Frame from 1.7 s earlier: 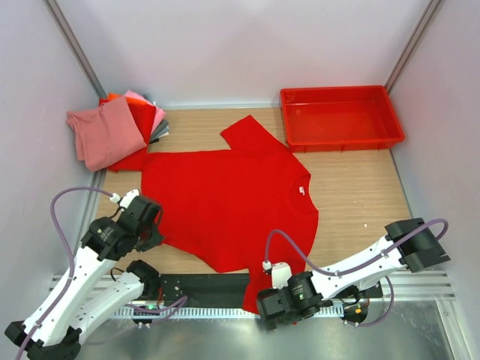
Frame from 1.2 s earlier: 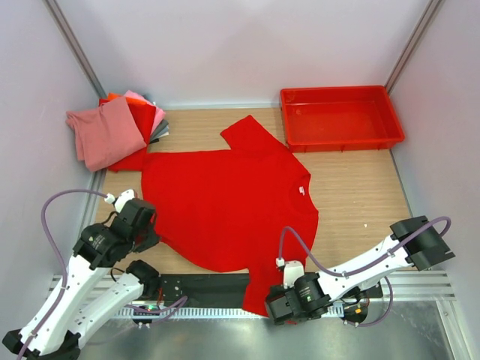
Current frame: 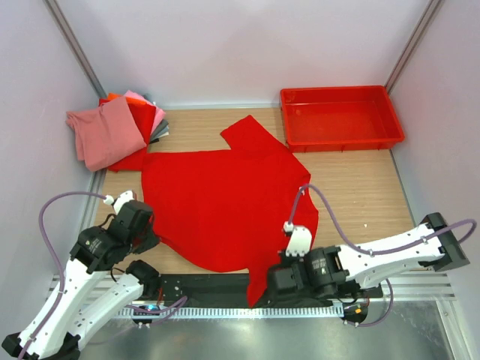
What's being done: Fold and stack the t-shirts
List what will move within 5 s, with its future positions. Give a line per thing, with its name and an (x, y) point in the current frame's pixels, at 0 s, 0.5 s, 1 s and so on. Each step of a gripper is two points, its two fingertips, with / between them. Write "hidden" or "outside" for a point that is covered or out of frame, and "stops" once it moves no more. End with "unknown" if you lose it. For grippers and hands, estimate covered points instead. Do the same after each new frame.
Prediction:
red t-shirt: (233, 205) (229, 197) (228, 190) (229, 185) (227, 185) (227, 184) (227, 183) (227, 182) (227, 182) (227, 182) (235, 188)
robot's left gripper: (156, 238)/(157, 238) (161, 240)/(162, 240) (163, 240)/(163, 240) (151, 229)/(151, 228) (144, 226)/(144, 226) (143, 214)/(143, 214) (143, 207)/(143, 207) (140, 201)/(144, 199) (125, 203)/(149, 188) (149, 224)/(170, 207) (151, 225)/(171, 208)
robot's right gripper: (281, 277)/(281, 277) (270, 202)/(270, 202) (267, 164)/(267, 164) (271, 149)/(272, 148) (266, 148)/(266, 147) (272, 143)/(273, 142) (282, 152)/(282, 151) (276, 144)/(291, 141) (288, 156)/(315, 157) (294, 206)/(317, 213) (323, 206)/(323, 207)

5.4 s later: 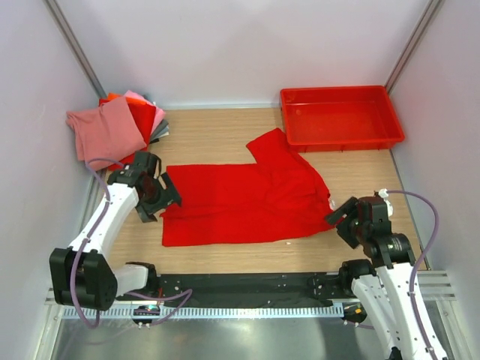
red t-shirt: (250, 198) (252, 198) (251, 199) (244, 206) (244, 206) (244, 206) (244, 206) (247, 205) (249, 203) (249, 202) (250, 198)
robot's left gripper: (158, 219)/(180, 205) (171, 208)/(192, 201) (182, 207)/(200, 200) (169, 219)/(187, 210) (168, 219)/(187, 210) (168, 217)/(187, 209) (149, 188)/(168, 180) (156, 182)/(173, 174) (163, 174)/(176, 168) (171, 171)/(175, 169) (172, 165)/(172, 165)
robot's right gripper: (325, 218)/(338, 232) (317, 183)/(339, 197) (258, 114)/(280, 118) (255, 132)/(276, 132) (257, 132)/(277, 132) (271, 133)/(271, 133) (293, 126)/(294, 126) (319, 131)/(319, 131) (318, 132)/(319, 132) (316, 132)/(317, 132) (307, 119)/(308, 119)

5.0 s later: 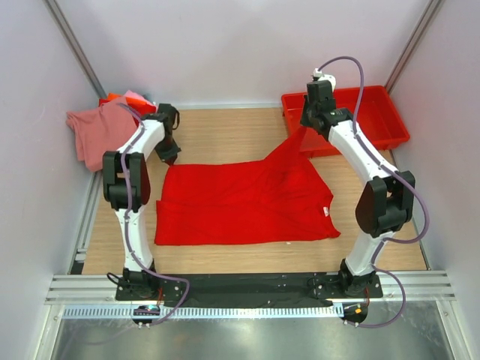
red t-shirt: (250, 198) (248, 201) (247, 207) (247, 211) (247, 213) (244, 212) (232, 207) (236, 209) (235, 206) (235, 204) (234, 202)
robot's left gripper: (171, 164)/(171, 164) (161, 169)/(161, 169) (159, 177)/(159, 177) (155, 188)/(155, 188) (138, 189)/(156, 182) (175, 205)/(188, 202) (188, 230)/(202, 227) (206, 257)/(222, 253) (220, 241)/(240, 235) (194, 181)/(214, 174) (186, 199)/(206, 193)
robot's right gripper: (307, 119)/(307, 119) (300, 136)/(301, 136) (307, 165)/(308, 165) (316, 194)/(316, 194) (309, 199)/(329, 207) (287, 206)/(307, 212) (250, 172)/(270, 174) (222, 148)/(241, 149) (211, 128)/(229, 129) (240, 104)/(265, 107) (240, 164)/(263, 163)

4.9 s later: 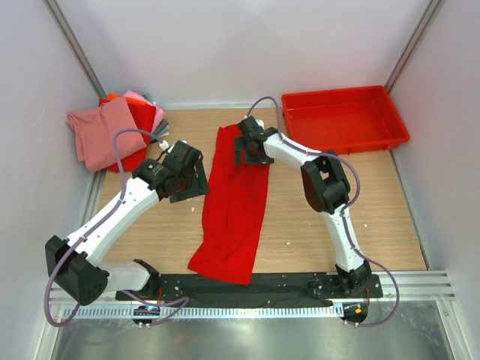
red t-shirt: (235, 204) (230, 183) (230, 179) (230, 178) (230, 178) (230, 178) (230, 178) (230, 179) (231, 182) stops
robot's left gripper: (187, 197)/(206, 192) (178, 220)/(197, 214) (185, 235)/(199, 229) (196, 242)/(210, 237) (207, 248)/(210, 247) (197, 245)/(210, 241) (195, 241)/(206, 239) (209, 242)/(209, 242) (200, 253)/(214, 245) (204, 253)/(213, 248) (212, 253)/(212, 253)
robot's right gripper: (241, 165)/(263, 163) (228, 145)/(249, 143) (229, 145)/(251, 142) (252, 180)/(276, 181) (257, 233)/(276, 235) (256, 239)/(271, 242) (255, 240)/(264, 241) (260, 242)/(262, 242) (267, 244)/(268, 244) stops

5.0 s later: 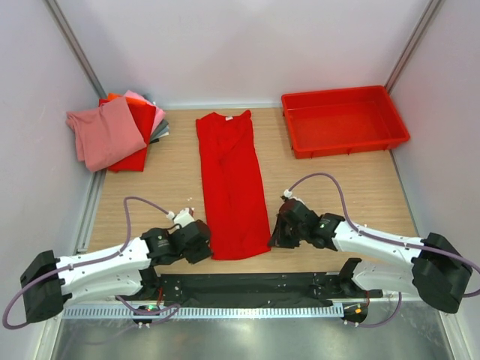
red t-shirt: (233, 185) (229, 168) (230, 163) stops
robot's left gripper: (212, 252)/(212, 252) (203, 216)/(204, 216) (202, 187)/(202, 187) (202, 175)/(202, 175) (192, 155)/(205, 149) (197, 170)/(205, 167) (202, 200)/(209, 198) (194, 203)/(208, 198) (197, 210)/(211, 204) (203, 206)/(212, 202) (209, 203)/(209, 203)
robot's right gripper: (269, 245)/(270, 245) (257, 204)/(258, 204) (259, 172)/(259, 172) (257, 161)/(257, 161) (248, 145)/(267, 148) (241, 165)/(247, 165) (227, 171)/(232, 171) (242, 155)/(259, 156) (258, 194)/(276, 196) (257, 196)/(269, 198) (261, 200)/(261, 200)

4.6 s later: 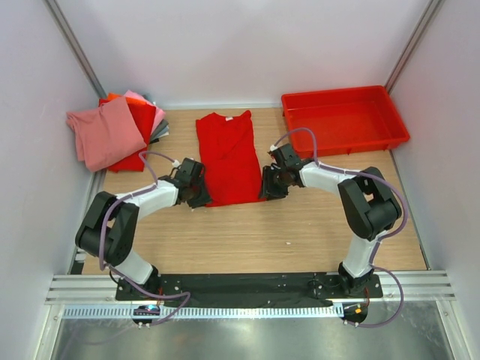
red t-shirt: (229, 160) (229, 163) (236, 188) (239, 194) (242, 188) (242, 184) (242, 184) (243, 184) (229, 174) (193, 150) (161, 132)
robot's left gripper: (206, 204)/(211, 202) (208, 207)/(208, 207) (208, 231)/(208, 231) (204, 221)/(204, 221) (206, 173)/(208, 172) (190, 165)/(208, 157) (201, 179)/(218, 170) (221, 171)/(222, 171) (218, 153)/(218, 153) (180, 115)/(180, 115) (160, 108)/(160, 108)
robot's right gripper: (259, 198)/(267, 199) (263, 203)/(264, 203) (269, 222)/(270, 222) (278, 214)/(278, 214) (275, 161)/(278, 162) (271, 156)/(293, 160) (273, 185)/(293, 190) (273, 197)/(292, 201) (263, 225)/(278, 224) (266, 222)/(281, 220) (266, 221)/(281, 220)

